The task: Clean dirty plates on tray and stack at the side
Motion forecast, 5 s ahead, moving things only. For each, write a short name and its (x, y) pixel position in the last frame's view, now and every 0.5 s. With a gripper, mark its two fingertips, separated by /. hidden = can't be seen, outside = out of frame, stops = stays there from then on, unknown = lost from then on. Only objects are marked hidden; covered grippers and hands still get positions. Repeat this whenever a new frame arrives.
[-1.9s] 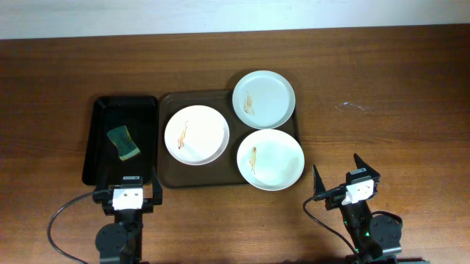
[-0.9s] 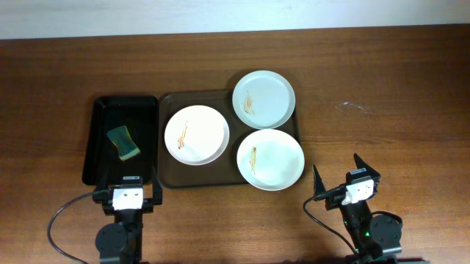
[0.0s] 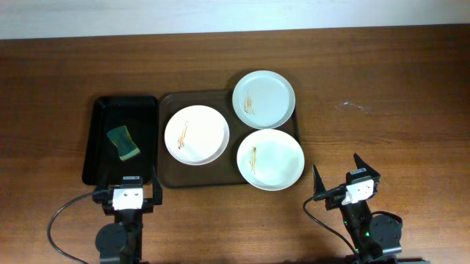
robot's left gripper: (109, 169)/(151, 168) (109, 169)/(151, 168) (110, 169)/(152, 168) (108, 155)/(151, 155) (103, 83)/(146, 85) (113, 91)/(153, 91) (92, 116)/(128, 104) (96, 122)/(130, 110) (106, 128)/(129, 118) (113, 143)/(128, 134) (126, 146)/(126, 145)
robot's right gripper: (315, 166)/(353, 155) (315, 166)/(353, 155) (315, 166)/(353, 155) (315, 164)/(353, 150) (308, 120)/(346, 107) (244, 111)/(267, 105) (221, 130)/(234, 127) (225, 132)/(232, 131) stops

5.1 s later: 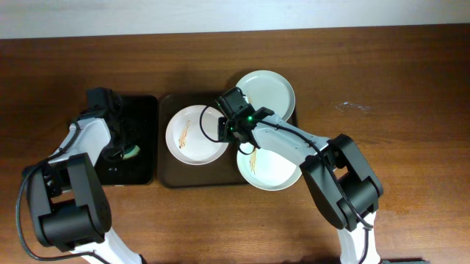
green and yellow sponge: (126, 146) (124, 135) (160, 128) (179, 136) (184, 137) (185, 137) (186, 137) (182, 149) (184, 151) (186, 143) (185, 138)
pale pink plate: (198, 135) (194, 137) (194, 140) (194, 140) (195, 139) (195, 140) (195, 140) (193, 146) (194, 140) (198, 128) (197, 130)
robot's left gripper: (126, 145)/(127, 145) (123, 129)/(123, 129) (165, 127)/(165, 127) (179, 141)/(179, 141) (194, 135)/(194, 135) (181, 147)/(181, 147) (190, 130)/(190, 130) (183, 145)/(183, 145) (187, 166)/(187, 166) (188, 144)/(188, 144) (182, 138)/(182, 138)

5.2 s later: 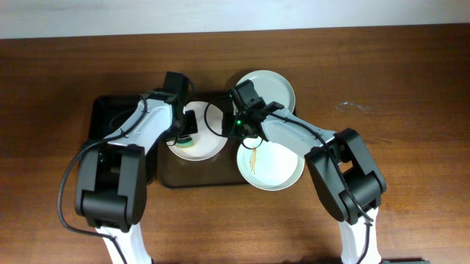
green and yellow sponge: (185, 136) (199, 136) (179, 135) (190, 138) (188, 137) (182, 136) (175, 135) (174, 81) (175, 79) (175, 79) (178, 76)
pale pink plate: (197, 131) (197, 131) (196, 133) (196, 134) (196, 134) (196, 135) (195, 136) (213, 131) (235, 111) (231, 107) (348, 97)
robot's left gripper: (185, 134)/(185, 134) (204, 135)/(204, 135) (175, 134)/(175, 134) (198, 143)/(198, 143) (183, 132)/(183, 132) (205, 136)/(205, 136) (175, 134)/(175, 134) (175, 81)/(175, 81) (176, 78)/(176, 78) (177, 79)/(177, 79) (180, 75)/(180, 75)
robot's right gripper: (226, 130)/(226, 130) (226, 130)/(226, 130) (226, 130)/(226, 130) (225, 132)/(225, 132) (226, 131)/(226, 131) (226, 132)/(226, 132) (226, 133)/(226, 133) (251, 122)/(252, 122) (260, 110)/(260, 110) (262, 109)/(262, 109) (394, 113)/(394, 113)

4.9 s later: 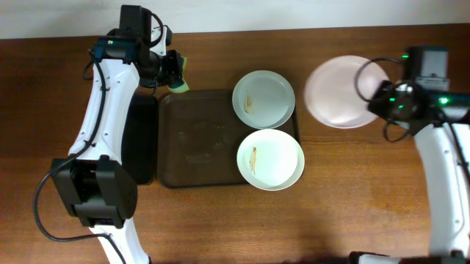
green and yellow sponge: (178, 76) (178, 76) (178, 76) (184, 81) (182, 85) (179, 93) (176, 100) (180, 126) (188, 143) (203, 148) (208, 149)
pale pink plate: (347, 92) (355, 117) (359, 121) stops
white plate: (270, 159) (270, 159) (270, 159) (270, 164) (248, 166) (213, 156) (208, 150) (201, 143) (201, 141) stops
robot's left gripper: (180, 75)/(180, 75) (180, 75)/(180, 75) (180, 75)/(180, 75) (186, 81)/(186, 81) (186, 81)/(186, 81) (179, 96)/(179, 96) (179, 99)/(179, 99) (184, 130)/(184, 130) (197, 145)/(197, 145) (181, 146)/(181, 146) (206, 146)/(206, 146)
robot's right gripper: (384, 105)/(384, 105) (386, 131)/(386, 131) (357, 121)/(372, 130) (296, 167)/(306, 168) (293, 174)/(294, 174) (239, 144)/(239, 144) (235, 141)/(244, 142) (231, 143)/(231, 143) stops

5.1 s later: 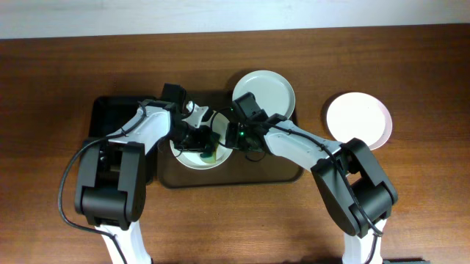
green and yellow sponge: (209, 149) (200, 132) (198, 139) (192, 138) (180, 122) (171, 107) (175, 100) stops
white plate: (202, 139) (202, 139) (200, 141) (199, 143) (199, 143) (217, 145) (240, 127) (251, 117) (330, 101) (352, 109) (354, 117)
robot's left gripper: (213, 149)/(213, 149) (204, 128)/(204, 128) (180, 153)/(180, 153) (200, 131)/(200, 131) (181, 125)/(181, 125) (173, 101)/(173, 101) (176, 95)/(176, 95) stops
robot's right gripper: (232, 142)/(232, 142) (232, 142)/(232, 142) (229, 145)/(229, 145) (230, 143)/(230, 143) (230, 144)/(230, 144) (258, 135)/(258, 135) (267, 125)/(267, 125) (272, 116)/(272, 116) (358, 109)/(358, 109) (387, 130)/(389, 131) (303, 86)/(320, 90)

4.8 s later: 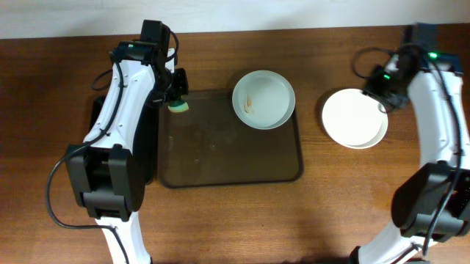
green and yellow sponge: (178, 100) (178, 100) (181, 101) (180, 108) (185, 114) (206, 130) (211, 132) (207, 126) (213, 138) (202, 124) (206, 107)
pale blue plate: (264, 100) (264, 100) (253, 122) (236, 138) (226, 136) (224, 127) (222, 126) (220, 126) stops
robot's left gripper: (179, 97)/(179, 97) (179, 97)/(179, 97) (183, 97)/(183, 97) (182, 104)/(182, 104) (186, 108)/(186, 108) (212, 130)/(212, 130) (203, 127)/(203, 127) (212, 121)/(212, 121) (221, 138)/(221, 138) (202, 139)/(202, 139) (196, 96)/(196, 96)
robot's right gripper: (363, 91)/(378, 99) (285, 110)/(296, 111) (283, 121)/(284, 121) (248, 122)/(262, 120) (255, 133)/(255, 133) (254, 133)/(254, 133) (250, 132)/(250, 132) stops

